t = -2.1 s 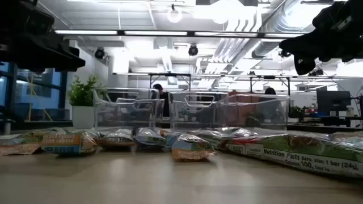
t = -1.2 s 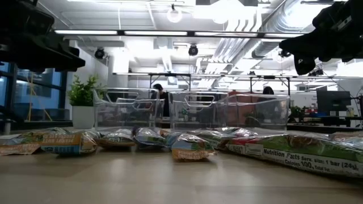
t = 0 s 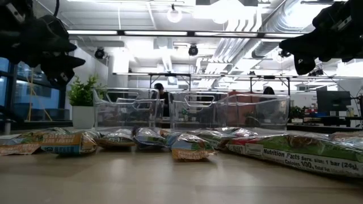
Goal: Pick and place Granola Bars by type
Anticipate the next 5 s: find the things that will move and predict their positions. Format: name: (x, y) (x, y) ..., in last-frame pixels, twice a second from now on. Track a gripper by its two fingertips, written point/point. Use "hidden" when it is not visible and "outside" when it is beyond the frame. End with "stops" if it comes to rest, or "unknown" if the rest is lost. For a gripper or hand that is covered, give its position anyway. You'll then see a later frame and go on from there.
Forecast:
robot's left gripper: (84, 65)/(78, 53) (97, 70)/(96, 60) (101, 42)/(101, 31) (100, 42)/(100, 31) (100, 43)/(100, 33) (99, 46)/(99, 36) (96, 52)/(95, 42) (95, 55)/(94, 46) (94, 59)/(93, 49) stops
robot's right gripper: (280, 45)/(280, 45) (280, 31)/(280, 31) (279, 26)/(279, 26) (273, 8)/(273, 8) outside/(262, 5) outside/(292, 16) outside/(326, 83) outside/(314, 130) outside/(331, 129) outside/(331, 128) outside/(343, 150)

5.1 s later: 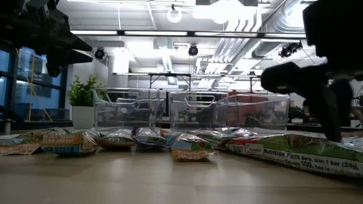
orange and white granola bar: (347, 139) (347, 139) (347, 136) (306, 85) (225, 24) (230, 53) (249, 97) (253, 121) (251, 127) stops
robot's right gripper: outside/(351, 157) outside/(344, 158) outside/(358, 160) (309, 83)/(294, 87) (197, 2)/(197, 6) (230, 59)/(234, 59) (244, 100)/(248, 101) (238, 102)/(246, 104) (201, 22)/(203, 34) (209, 1)/(211, 19) outside/(217, 8)

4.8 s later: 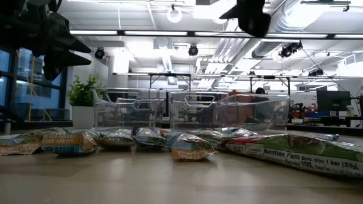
orange and blue granola bar: (189, 146) (189, 146) (189, 146) (189, 146) (189, 146) (189, 146) (189, 146) (188, 146) (186, 146) (183, 145) (191, 137)
orange chocolate peanut butter bar: (70, 142) (70, 142) (70, 142) (70, 142) (70, 142) (70, 142) (70, 142) (70, 142) (66, 142) (63, 143) (60, 143)
robot's left gripper: (91, 64)/(91, 54) (91, 63)/(92, 53) (87, 58)/(85, 45) (80, 55)/(76, 42) (79, 55)/(75, 41) (78, 54)/(74, 41) (78, 54)/(74, 41) (77, 57)/(73, 44) stops
robot's right gripper: outside/(217, 13) (217, 33)/(226, 47) (164, 72)/(185, 86) (117, 42)/(141, 65) (89, 6)/(115, 36) (149, 57)/(175, 78) (158, 81)/(182, 98) (164, 95)/(199, 117) (147, 139)/(186, 159) (165, 153)/(192, 163) (171, 127)/(181, 132)

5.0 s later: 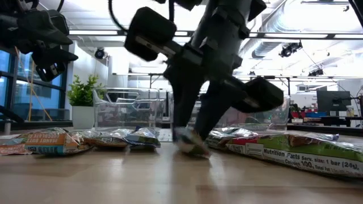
orange and blue granola bar: (191, 142) (196, 60) (242, 53) (254, 75) (251, 100) (249, 119) (249, 122) stops
robot's left gripper: (76, 60)/(72, 47) (76, 60)/(72, 47) (76, 60)/(72, 47) (78, 60)/(73, 47) (79, 61)/(75, 49) (80, 61)/(77, 49) (79, 67)/(75, 56) (62, 100)/(73, 89) (62, 44)/(71, 40) (44, 67)/(53, 67) (43, 108)/(68, 107)
robot's right gripper: (173, 134)/(184, 139) (182, 45)/(187, 49) (250, 54)/(254, 55) (248, 81)/(251, 81) (246, 98)/(250, 98) (248, 86)/(255, 86) (270, 33)/(270, 33) (285, 29)/(285, 29) (306, 50)/(306, 50) (318, 60)/(318, 60) (316, 57)/(316, 57)

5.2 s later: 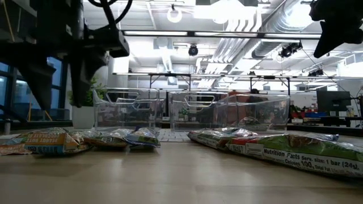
orange and green granola bar: (23, 142) (27, 142) (25, 142) (37, 130) (49, 117) (99, 84) (185, 44) (228, 57) (246, 82) (249, 103) (256, 124)
robot's left gripper: (47, 112)/(77, 109) (38, 136)/(71, 135) (27, 138)/(60, 139) (39, 139)/(61, 139) (43, 139)/(58, 139) (104, 80)/(109, 79) (185, 43)/(187, 41) (232, 55)/(234, 53) (240, 87)/(242, 86) (242, 84)/(248, 79) (231, 61)/(240, 52)

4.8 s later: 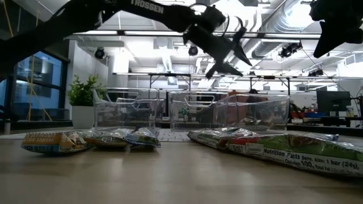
orange chocolate peanut butter bar: (58, 143) (58, 143) (58, 143) (58, 143) (58, 143) (58, 143) (59, 143) (58, 143) (85, 119) (118, 90) (195, 53)
green and brown granola bar: (109, 139) (109, 139) (109, 139) (109, 139) (109, 139) (109, 139) (115, 139) (116, 139) (119, 139) stops
blue granola bar: (143, 138) (143, 138) (143, 138) (143, 138) (143, 138) (143, 138) (149, 138) (150, 138) (153, 139) stops
robot's left gripper: (243, 73)/(252, 64) (173, 50)/(183, 47) (133, 59)/(147, 59) (65, 83)/(92, 75) (60, 121)/(96, 114) (57, 134)/(94, 131) (69, 140)/(101, 138) (59, 147)/(93, 145) (70, 147)/(89, 145) (125, 97)/(138, 94) (203, 51)/(209, 46)
robot's right gripper: (315, 57)/(315, 57) (315, 57)/(315, 57) (316, 57)/(316, 57) (319, 56)/(319, 56) stops

